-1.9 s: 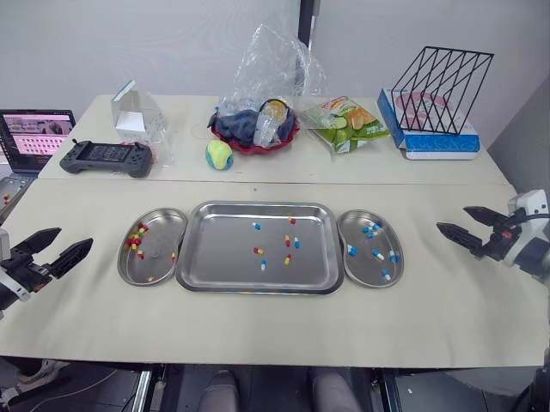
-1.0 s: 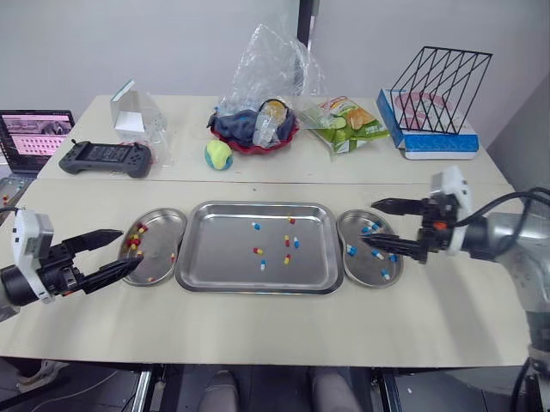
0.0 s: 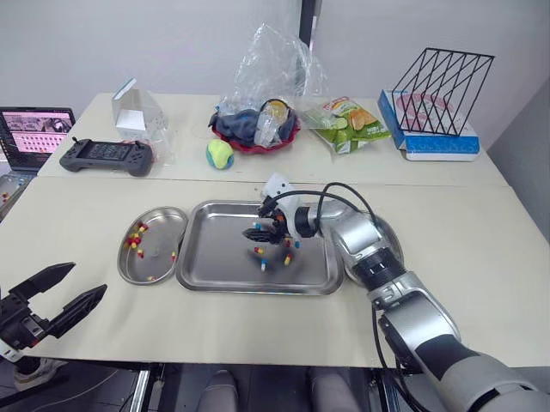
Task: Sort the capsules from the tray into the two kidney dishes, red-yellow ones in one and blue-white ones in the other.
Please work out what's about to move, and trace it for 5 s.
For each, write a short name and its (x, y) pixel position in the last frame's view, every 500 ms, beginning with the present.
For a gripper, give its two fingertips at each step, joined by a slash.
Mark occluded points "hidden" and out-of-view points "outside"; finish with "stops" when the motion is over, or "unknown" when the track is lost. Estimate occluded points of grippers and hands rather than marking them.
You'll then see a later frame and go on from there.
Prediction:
blue-white capsule: (257, 226) (257, 227) (255, 227) (321, 191) (368, 227) (361, 232) (355, 238) (349, 238) (353, 239) (356, 240) (359, 241)
left gripper: (76, 264)/(107, 286) (74, 257)/(107, 279) (82, 251)/(113, 273) (95, 242)/(124, 264) (109, 234)/(136, 256) (95, 230)/(123, 250) (81, 227)/(111, 244) (71, 224)/(102, 239) (84, 216)/(114, 234) (147, 180)/(168, 208) (224, 192)/(230, 225)
right gripper: (258, 212)/(242, 233) (252, 221)/(246, 234) (253, 223)/(253, 229) (321, 186)/(319, 192) (369, 223)/(369, 228) (416, 203)/(402, 211) (464, 183)/(436, 194) (491, 192)/(457, 199) (479, 195)/(449, 203) (457, 220)/(437, 236) (452, 236)/(434, 263)

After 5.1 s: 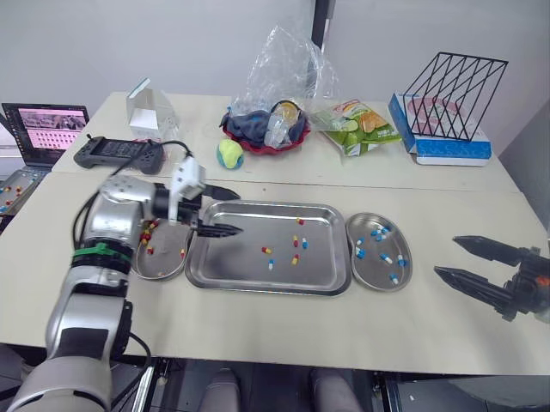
red-yellow capsule: (266, 251) (268, 251) (268, 251) (243, 235) (212, 214) (182, 207) (171, 243) (180, 255) stops
left gripper: (240, 197)/(243, 231) (260, 221)/(257, 251) (267, 232)/(265, 259) (244, 223)/(243, 243) (213, 208)/(213, 220) (183, 206)/(183, 211) (164, 229)/(168, 239) (140, 217)/(155, 235) (97, 212)/(120, 227) (75, 223)/(103, 234) (77, 215)/(104, 228)
right gripper: (452, 239)/(434, 268) (461, 237)/(436, 265) (464, 239)/(439, 268) (454, 231)/(431, 261) (439, 220)/(421, 252) (423, 211)/(410, 244) (408, 211)/(399, 244) (409, 211)/(398, 242) (419, 209)/(403, 234) (435, 201)/(414, 224) (437, 201)/(415, 221)

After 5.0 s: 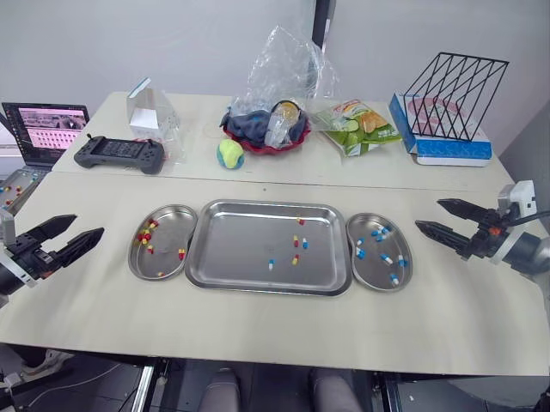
blue-white capsule: (360, 241) (361, 242) (349, 237) (351, 237) (350, 237) (348, 238) (348, 238) (348, 238) (348, 238) (348, 238) hidden
red-yellow capsule: (180, 255) (181, 254) (168, 258) stops
left gripper: (77, 215)/(104, 228) (134, 217)/(148, 238) (174, 207)/(181, 235) (136, 224)/(151, 252) (121, 239)/(138, 270) (125, 245)/(143, 276) (125, 241)/(142, 274) (125, 239)/(144, 270) (128, 238)/(147, 268) (131, 237)/(150, 267) (131, 231)/(149, 262)
right gripper: (437, 201)/(415, 221) (428, 214)/(407, 230) (397, 215)/(380, 240) (309, 224)/(291, 254) (262, 232)/(242, 264) (253, 263)/(243, 272) (249, 268)/(243, 275) (250, 270)/(252, 276) (255, 270)/(258, 276) (263, 265)/(265, 270) (281, 242)/(281, 248)

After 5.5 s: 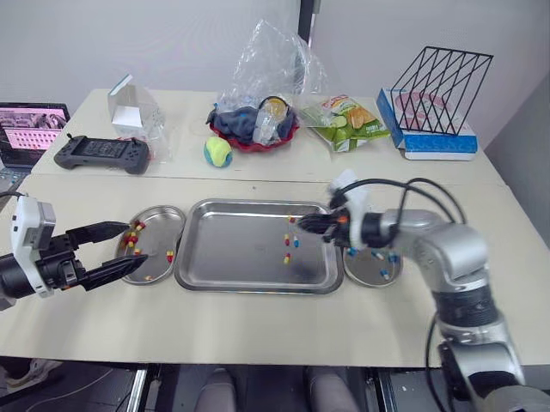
blue-white capsule: hidden (346, 237) (348, 237) (349, 238) (349, 238) (349, 238) (349, 238) (349, 238) (352, 238) (355, 239) (357, 240)
blue-white capsule: (298, 222) (344, 235) (356, 242) (352, 244) (352, 244) (352, 244) (352, 244) (352, 244) (355, 244) (358, 245) (360, 246)
left gripper: (130, 226)/(149, 256) (136, 224)/(154, 253) (116, 213)/(137, 239) (82, 212)/(110, 232) (71, 223)/(104, 237) (71, 218)/(104, 231) (73, 210)/(104, 222) (105, 193)/(131, 211) (179, 199)/(194, 226) (247, 218)/(263, 248) (275, 233)/(295, 258)
right gripper: (298, 220)/(297, 225) (344, 231)/(343, 237) (401, 203)/(385, 216) (452, 183)/(422, 200) (463, 196)/(432, 208) (463, 199)/(433, 211) (455, 196)/(426, 210) (427, 191)/(404, 212) (412, 205)/(394, 232) (408, 213)/(393, 243) (411, 214)/(396, 246)

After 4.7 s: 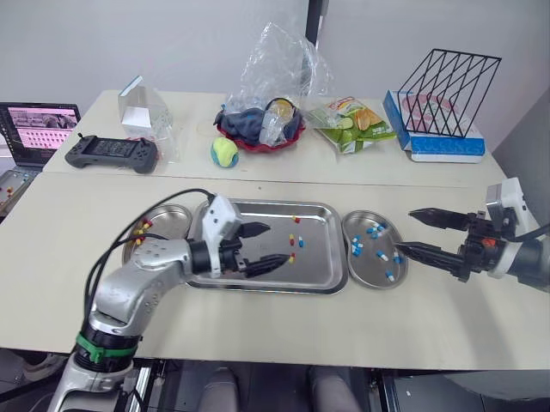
red-yellow capsule: (291, 257) (294, 258) (297, 258) (278, 246) (250, 235) (216, 232) (181, 228) (175, 227) (173, 227) (171, 228) (169, 229)
left gripper: (270, 227)/(290, 257) (279, 236)/(299, 259) (289, 245)/(308, 261) (274, 239)/(285, 248) (241, 229)/(251, 234) (192, 217)/(211, 226) (142, 206)/(172, 217) (95, 199)/(128, 208) (69, 219)/(103, 227) (65, 225)/(98, 234) (67, 228)/(97, 238)
right gripper: (408, 213)/(394, 245) (413, 215)/(397, 247) (417, 217)/(400, 249) (414, 218)/(397, 250) (408, 217)/(392, 250) (400, 214)/(387, 247) (393, 211)/(382, 245) (405, 204)/(392, 238) (413, 205)/(395, 236) (430, 216)/(410, 245) (446, 225)/(425, 251)

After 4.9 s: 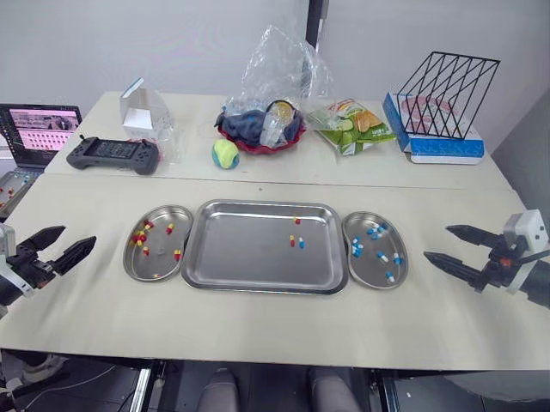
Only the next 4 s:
red-yellow capsule: (169, 229) (170, 229) hidden (178, 227) stops
blue-white capsule: (302, 243) (301, 243) (302, 243) (306, 243) (309, 244) (309, 245) (309, 245) (312, 244) (318, 243)
left gripper: (65, 227)/(96, 237) (93, 208)/(121, 219) (185, 194)/(210, 210) (253, 209)/(280, 221) (273, 226)/(302, 234) (282, 236)/(307, 243) (284, 239)/(307, 246) (287, 237)/(304, 242) (291, 233)/(301, 236)

